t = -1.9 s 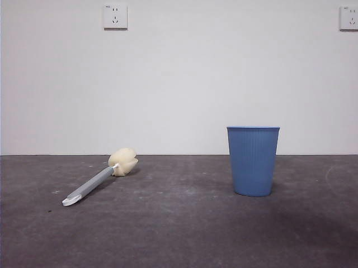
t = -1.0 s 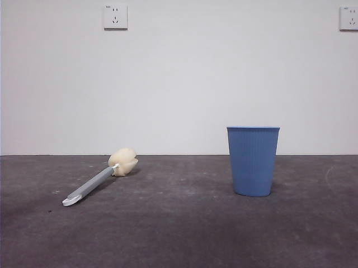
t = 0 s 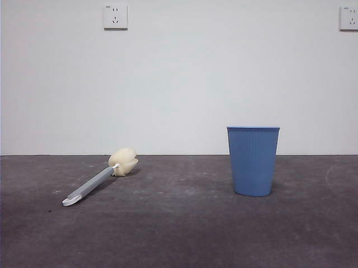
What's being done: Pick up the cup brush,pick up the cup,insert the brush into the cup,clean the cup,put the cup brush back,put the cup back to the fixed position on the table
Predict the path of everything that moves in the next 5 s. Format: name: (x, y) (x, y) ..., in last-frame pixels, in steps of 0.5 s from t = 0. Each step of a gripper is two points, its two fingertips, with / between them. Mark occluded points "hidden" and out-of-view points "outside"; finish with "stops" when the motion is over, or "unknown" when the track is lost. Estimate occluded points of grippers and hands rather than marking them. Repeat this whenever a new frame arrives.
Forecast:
sponge cup brush with grey handle: (103, 175) (103, 175) (103, 175) (103, 175) (103, 175) (103, 175) (111, 160) (102, 60) (93, 54) (87, 52) (87, 51)
left gripper: outside outside outside (72, 148)/(113, 143) (68, 173)/(107, 173) (70, 193)/(101, 195) (81, 174)/(92, 178) (67, 74)/(80, 77) (55, 68)/(66, 70) (47, 65)/(57, 67) (47, 65)/(58, 67)
right gripper: outside outside outside outside outside outside outside (289, 6)/(337, 56) (252, 102)/(305, 127) (234, 164)/(287, 174) (225, 164)/(271, 171)

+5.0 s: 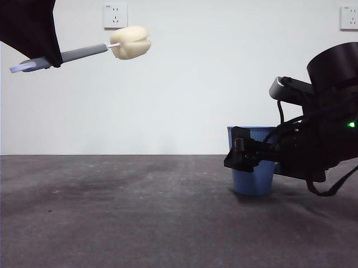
sponge cup brush with grey handle: (87, 51) (87, 52) (82, 69) (84, 109) (98, 136) (134, 141) (108, 147) (137, 137) (145, 143) (102, 142) (82, 127)
blue ribbed plastic cup: (253, 160) (254, 158) (243, 140) (265, 146) (276, 148) (254, 144) (261, 145) (254, 142) (245, 141) (265, 140) (287, 123)
left gripper: (47, 65)/(58, 67) (46, 66)/(57, 67) (19, 78)/(26, 80) (1, 112)/(4, 114) (18, 139)/(17, 141) (67, 146)/(65, 149) (20, 154)/(17, 156) (62, 143)/(60, 145) (82, 150)/(80, 152) (25, 150)/(22, 152) (10, 133)/(14, 135)
right gripper: (225, 164)/(271, 171) (228, 168)/(270, 174) (224, 163)/(265, 157) (271, 183)/(290, 161) (298, 184)/(292, 162) (281, 179)/(267, 158) (286, 180)/(273, 159) (280, 178)/(267, 156) (272, 180)/(259, 157) (283, 178)/(277, 154) (296, 160)/(306, 140)

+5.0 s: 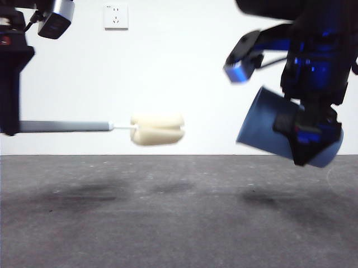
sponge cup brush with grey handle: (81, 127) (106, 124) (118, 162) (121, 177) stops
blue ribbed plastic cup: (288, 128) (264, 26) (266, 19) (262, 11) (246, 63) (247, 125) (249, 154) (247, 159) stops
left gripper: (7, 132)/(11, 135) (75, 138)/(86, 140) (92, 177)/(105, 180) (91, 184)/(118, 182) (72, 93)/(104, 82) (54, 32)/(85, 17) (47, 29)/(78, 14) (46, 30)/(78, 15) (46, 30)/(78, 15) (57, 29)/(86, 5) (72, 10)/(100, 0)
right gripper: (299, 165)/(307, 144) (238, 45)/(291, 42) (240, 37)/(294, 36) (235, 27)/(287, 29) (224, 80)/(268, 83) (225, 143)/(264, 145) (227, 169)/(266, 172) (225, 183)/(269, 183) (229, 189)/(276, 188) (280, 92)/(337, 118) (347, 10)/(357, 32)

